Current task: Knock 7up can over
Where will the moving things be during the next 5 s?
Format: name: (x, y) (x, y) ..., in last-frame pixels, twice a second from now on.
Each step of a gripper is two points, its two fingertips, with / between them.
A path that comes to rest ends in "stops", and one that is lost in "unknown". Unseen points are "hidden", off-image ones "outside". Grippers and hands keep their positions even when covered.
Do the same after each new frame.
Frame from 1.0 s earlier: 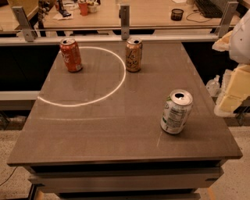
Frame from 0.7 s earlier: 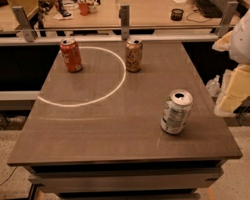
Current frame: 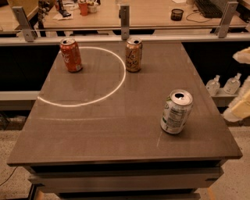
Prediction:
white robot gripper with yellow fingers: (226, 117)/(234, 57) (228, 131)/(243, 75) (224, 141)/(241, 84) (217, 146)/(234, 88) (207, 149)/(229, 90) (199, 144)/(226, 90) (189, 146)/(219, 96) (176, 146)/(205, 98) (168, 144)/(195, 96) (163, 135)/(188, 93) (163, 123)/(183, 94)

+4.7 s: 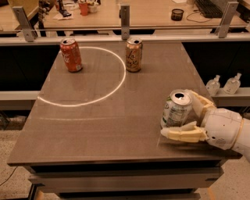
silver and green 7up can: (177, 112) (177, 106) (178, 96) (178, 83) (179, 71) (180, 71) (181, 77) (173, 94) (167, 106) (162, 112) (162, 111)
white robot gripper with yellow fingers: (162, 132)/(185, 92) (163, 118)/(182, 94) (166, 107)/(181, 86) (169, 96)/(181, 72) (172, 86)/(180, 58) (181, 89)/(177, 59) (188, 94)/(173, 65) (181, 109)/(163, 83) (175, 120)/(156, 96) (172, 124)/(152, 102) (173, 120)/(151, 102)

